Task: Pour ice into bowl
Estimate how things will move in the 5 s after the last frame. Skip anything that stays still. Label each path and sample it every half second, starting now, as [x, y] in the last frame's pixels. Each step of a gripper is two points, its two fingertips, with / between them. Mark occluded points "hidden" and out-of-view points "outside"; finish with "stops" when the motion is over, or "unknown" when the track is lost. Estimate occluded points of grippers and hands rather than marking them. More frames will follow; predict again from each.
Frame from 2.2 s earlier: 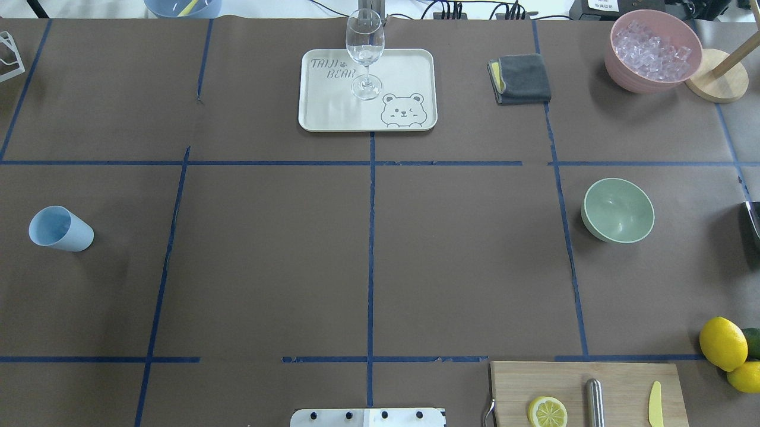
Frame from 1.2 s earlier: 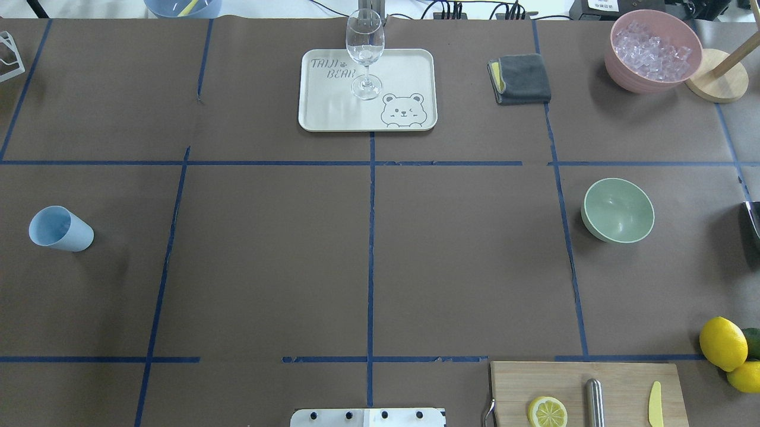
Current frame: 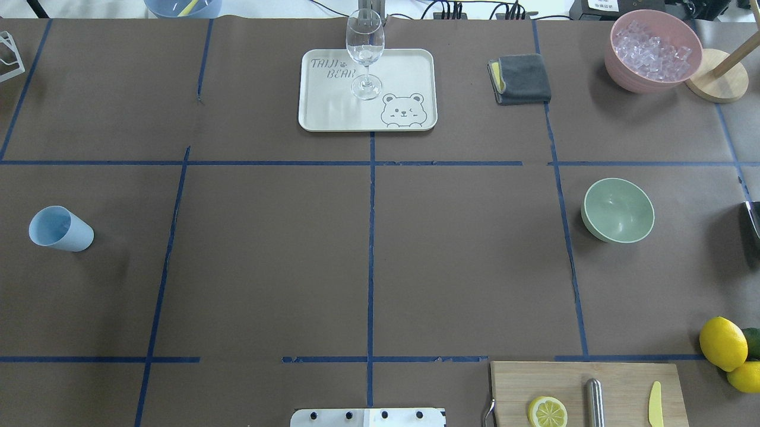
green bowl: [617, 211] [617, 211] [617, 211] [617, 211] [616, 211] [608, 209] [600, 208] [549, 184] [440, 185] [343, 202] [330, 213]
robot's right gripper: outside outside [687, 195]/[728, 186] [642, 216]/[684, 209] [630, 215]/[668, 208] [625, 211]/[655, 205] [629, 203]/[631, 202] [580, 180]/[581, 180] [472, 189]/[474, 189] [379, 209]/[381, 210] [356, 223]/[359, 223]

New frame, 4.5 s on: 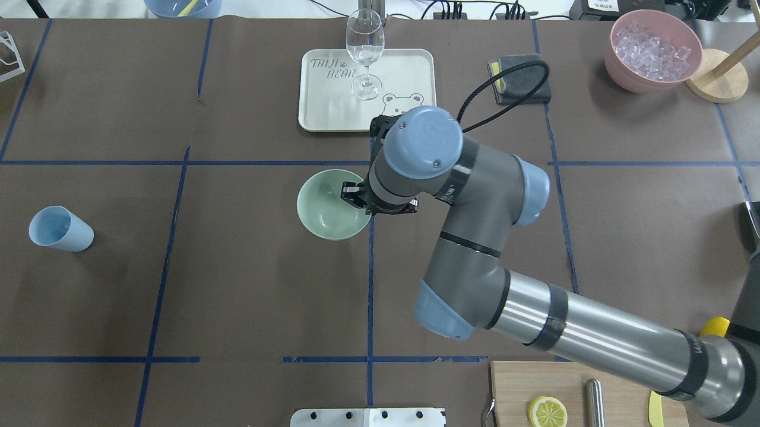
green bowl: [334, 204] [329, 214] [325, 224] stops
robot's left gripper: outside outside outside outside outside outside outside outside outside/[2, 168] outside/[38, 200] outside/[47, 215]
robot's right gripper: [374, 210]/[376, 211] [356, 225]/[358, 225] [351, 226]/[364, 228] [383, 160]/[428, 167] [540, 99]/[584, 95] [719, 100]/[759, 84] outside outside outside stops

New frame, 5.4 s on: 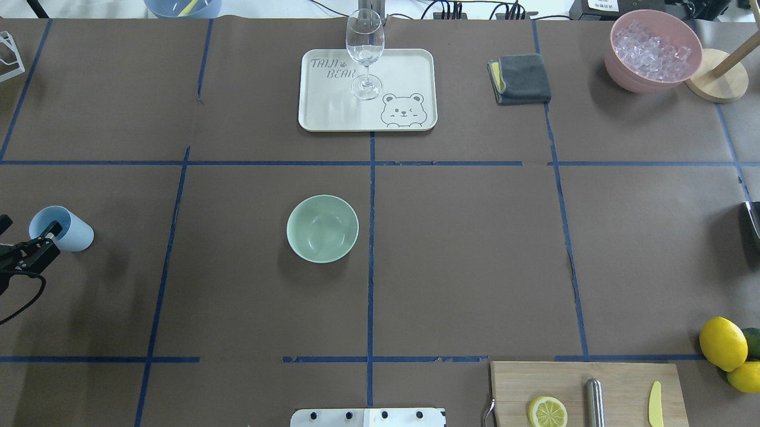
light blue cup: [61, 229] [61, 229] [61, 229] [61, 229] [61, 229] [64, 227] [69, 217] [96, 196] [164, 172] [227, 160] [258, 169]
clear ice cubes: hidden hidden hidden hidden hidden hidden hidden [116, 187] [165, 174] [226, 161] hidden
robot's left gripper: [12, 218]/[58, 224] [34, 224]/[79, 230] [47, 225]/[91, 231] [49, 227]/[93, 233] [49, 228]/[93, 234] [63, 226]/[96, 230] [67, 219]/[98, 224] [85, 189]/[118, 204] [160, 156]/[189, 178] [221, 141]/[244, 167] [253, 144]/[271, 172]

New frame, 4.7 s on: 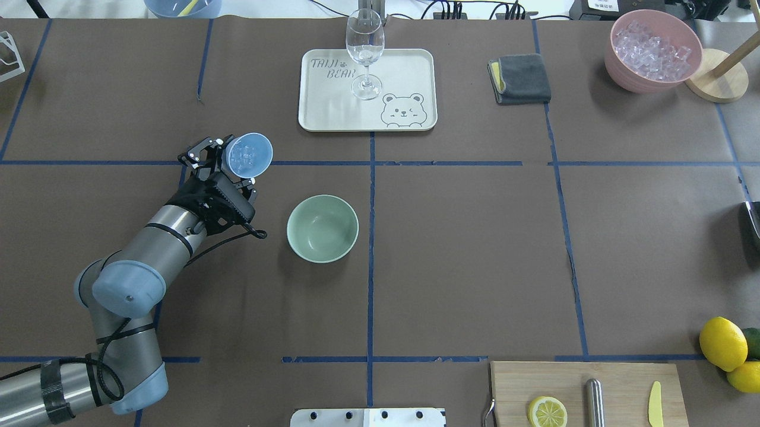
light blue cup: [247, 157] [265, 176] [282, 195] [280, 201] [276, 196] [285, 190] [288, 185] [285, 175] [268, 168] [239, 165] [211, 162]
clear ice cubes: [245, 158] hidden hidden hidden hidden hidden [325, 233] stops
robot's left gripper: [234, 139]/[255, 165] [259, 149]/[274, 176] [273, 170]/[278, 193] [279, 180]/[277, 200] [270, 172]/[266, 192] [285, 169]/[274, 186] [293, 166]/[275, 179] [292, 158]/[274, 172] [275, 135]/[277, 157] [259, 128]/[278, 157] [211, 147]/[239, 171]

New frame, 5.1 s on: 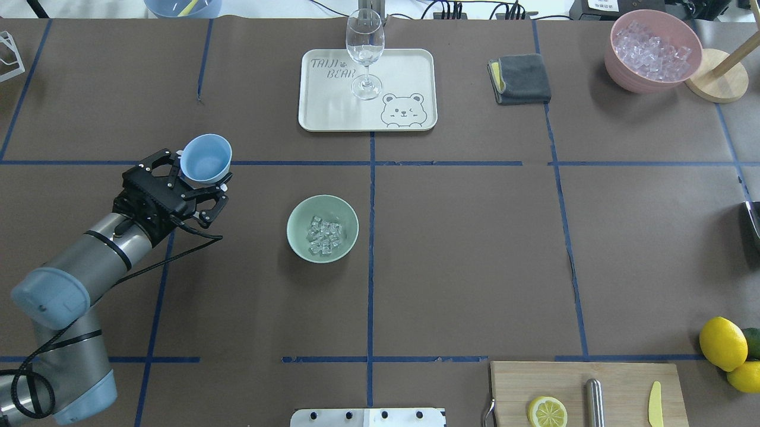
light blue cup: [205, 161] [134, 166] [86, 174] [83, 193] [72, 208] [59, 216] [66, 225] stops
robot's left gripper: [200, 150]/[228, 173] [132, 165]/[164, 177] [79, 175]/[112, 180] [86, 197]/[117, 202] [66, 209]/[97, 213] [60, 219]/[91, 224] [66, 226]/[98, 231] [51, 221]/[95, 227] [28, 206]/[73, 209] [39, 198]/[84, 208] [11, 154]/[57, 177]

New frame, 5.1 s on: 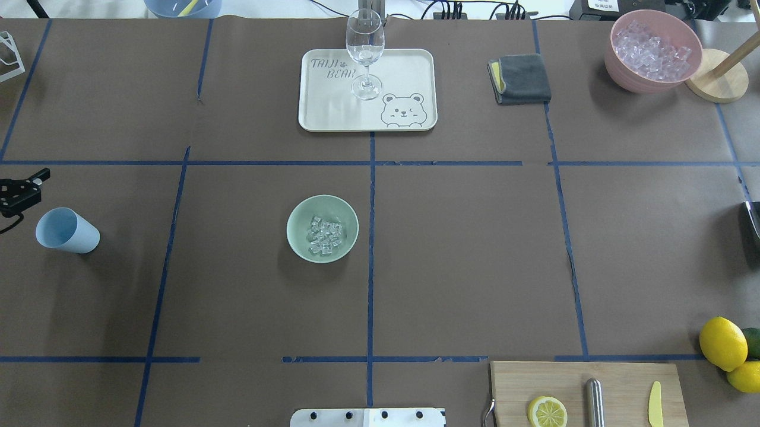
green bowl: [323, 229] [323, 229] [323, 229] [323, 229] [323, 229] [323, 229] [323, 229] [323, 229] [327, 227] [335, 224] [368, 197]
clear ice cubes: [325, 235] [325, 235] [325, 235] [325, 235] [325, 235] [325, 235] [325, 235] [325, 235] [330, 234] [338, 232] [367, 205]
robot's left gripper: outside/[45, 170] outside outside outside outside stops
robot's right gripper: outside outside [744, 140]/outside [628, 145]/[671, 137] [497, 182]/[544, 179] [378, 212]/[427, 213] [326, 210]/[372, 213] [333, 220]/[373, 221] [347, 226]/[368, 226] [368, 225]/[371, 225] [411, 196]/[414, 196]

